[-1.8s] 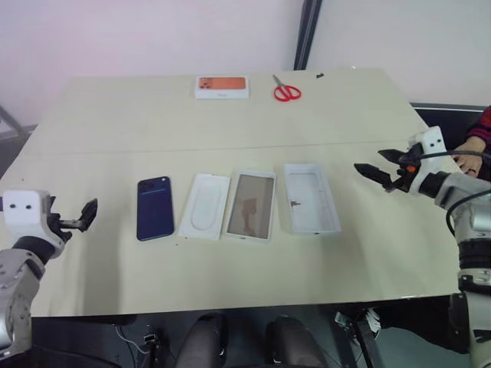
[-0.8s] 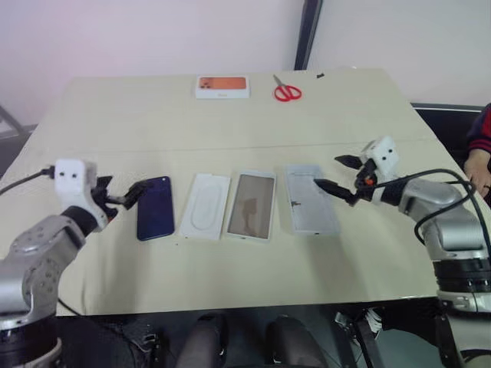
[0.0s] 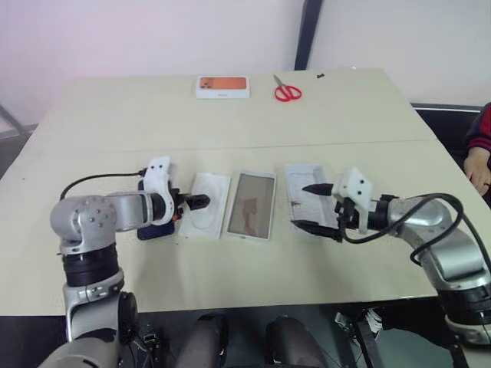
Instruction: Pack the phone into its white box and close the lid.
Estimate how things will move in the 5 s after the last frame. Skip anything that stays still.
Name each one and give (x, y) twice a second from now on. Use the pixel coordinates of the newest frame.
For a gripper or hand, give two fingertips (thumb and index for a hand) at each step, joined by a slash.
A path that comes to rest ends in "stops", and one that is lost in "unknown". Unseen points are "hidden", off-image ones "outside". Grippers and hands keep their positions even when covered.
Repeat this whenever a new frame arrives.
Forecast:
white insert tray: (205, 206) (211, 206) (206, 176) (235, 184) (246, 195) (251, 204) (254, 209) (254, 209) (251, 208) stops
left gripper: (210, 200)/(201, 201) (203, 198)/(202, 205) (194, 167)/(193, 172) (224, 173)/(222, 178) (222, 175)/(211, 175) (210, 173)/(189, 166) (202, 195)/(178, 177) (209, 227)/(190, 199) (211, 232)/(193, 204) (207, 234)/(189, 207) (205, 240)/(187, 212)
right gripper: (290, 222)/(302, 189) (289, 218)/(302, 185) (289, 215)/(302, 183) (289, 215)/(303, 184) (282, 207)/(293, 185) (274, 196)/(278, 186) (261, 193)/(262, 189) (253, 198)/(253, 194) (246, 200)/(247, 197) (246, 221)/(247, 207) (249, 240)/(250, 225)

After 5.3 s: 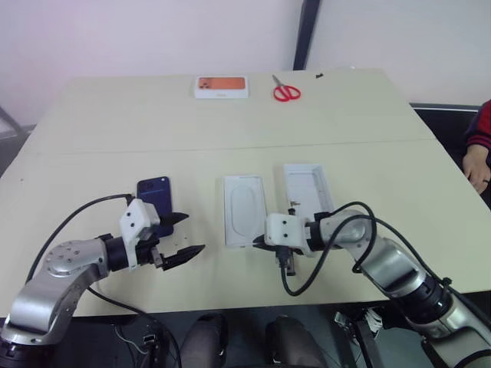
dark blue phone: (155, 209) (155, 209) (155, 209) (155, 209) (156, 207) (156, 205) (156, 203) (155, 201) (156, 200) (162, 197) (180, 201)
white insert tray: (245, 210) (246, 222) stops
white box base with brown interior: (245, 212) (246, 224) stops
left gripper: (206, 245)/(189, 215) (200, 241)/(184, 212) (180, 227)/(159, 206) (134, 201)/(106, 207) (144, 200)/(120, 208) (153, 200)/(134, 209) (161, 198)/(146, 209) (166, 194)/(149, 208) (163, 190)/(150, 203) (155, 191)/(152, 197) (171, 193)/(169, 198)
right gripper: (252, 245)/(253, 241) (255, 258)/(255, 250) (241, 243)/(241, 224) (200, 195)/(202, 192) (190, 203)/(191, 198) (180, 211)/(181, 204) (172, 217)/(173, 209) (172, 217)/(173, 209) (173, 217)/(174, 209) (183, 214)/(184, 207) (208, 204)/(209, 198)

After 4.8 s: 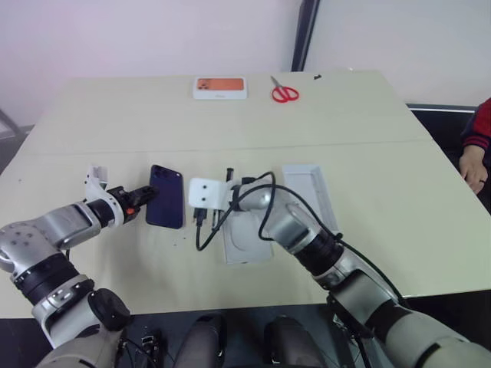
dark blue phone: (165, 197) (202, 206) (239, 215) (244, 219) (246, 222) (254, 224) (268, 223) (282, 223) stops
white insert tray: (246, 223) (246, 223) (246, 223) (248, 223) (248, 224) (254, 224) (269, 223) (282, 223) stops
white box base with brown interior: (246, 225) (246, 225) (246, 225) (248, 225) (248, 225) (254, 225) (269, 225) (282, 225) stops
white box lid with blue phone picture: (311, 199) (311, 199) (311, 199) (311, 199) (311, 199) (314, 199) (321, 197) (328, 196) (326, 196) stops
left gripper: (157, 189)/(155, 195) (193, 198)/(190, 204) (228, 207)/(226, 213) (215, 210)/(213, 213) (196, 213)/(193, 212) (208, 216)/(205, 212) (236, 224)/(233, 221) (260, 230)/(258, 226) (243, 232)/(240, 228) (225, 234)/(223, 230) (216, 218)/(215, 213)
right gripper: (193, 209)/(194, 202) (231, 197)/(232, 192) (269, 186)/(271, 182) (272, 191)/(274, 188) (276, 198)/(278, 195) (281, 210)/(282, 207) (293, 221)/(294, 217) (306, 230)/(306, 225) (308, 226)/(312, 214) (310, 221)/(318, 203) (304, 213)/(319, 198)
human hand: (461, 176)/(466, 189) (462, 175)/(468, 189) (463, 175)/(469, 189) (464, 175)/(469, 188) (465, 174)/(470, 188) (466, 175)/(472, 189) (469, 178)/(475, 191) (473, 181)/(479, 193) (470, 179)/(476, 192) stops

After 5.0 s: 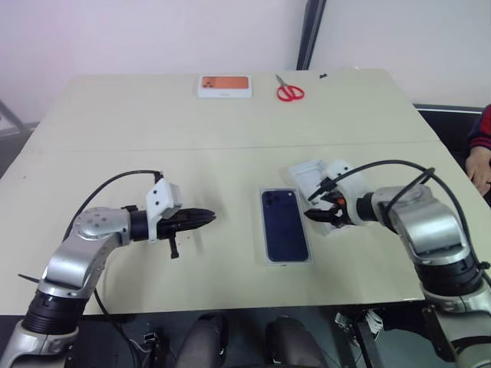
white box lid with blue phone picture: (325, 195) (321, 190) (257, 175) (243, 205) (250, 213) (255, 216) (257, 217) (268, 218) (278, 220) (288, 223) (287, 223)
left gripper: (216, 218)/(215, 213) (227, 225)/(226, 221) (207, 198)/(205, 194) (212, 199)/(210, 195) (241, 205)/(240, 200) (256, 209)/(254, 204) (228, 212)/(226, 208) (242, 217)/(241, 214) (255, 223)/(253, 219) (264, 228)/(262, 224) (263, 227)/(262, 222)
right gripper: (304, 213)/(319, 198) (308, 208)/(317, 209) (255, 193)/(262, 198) (234, 212)/(243, 218) (261, 198)/(267, 201) (304, 194)/(307, 192) (297, 201)/(299, 198) (294, 209)/(296, 206) (301, 214)/(302, 210) (310, 219)/(310, 215) (309, 219)/(309, 215)
human hand: (467, 176)/(473, 190) (465, 174)/(470, 188) (465, 174)/(470, 188) (458, 172)/(464, 186) (458, 171)/(464, 186) (462, 172)/(468, 186) (465, 174)/(471, 188) stops

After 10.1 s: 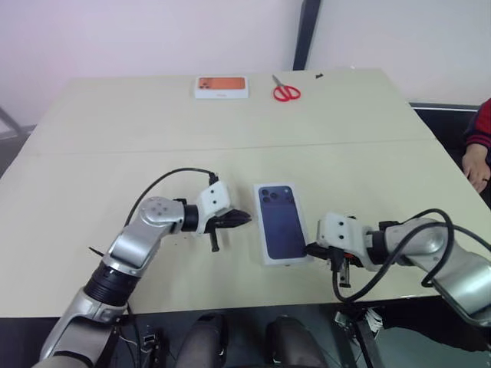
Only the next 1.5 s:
left gripper: (252, 219)/(250, 215) (271, 195)/(269, 192) (241, 209)/(239, 206) (211, 211)/(209, 207)
right gripper: (303, 250)/(305, 247) (305, 245)/(307, 242) (311, 223)/(313, 220) (318, 189)/(321, 186)

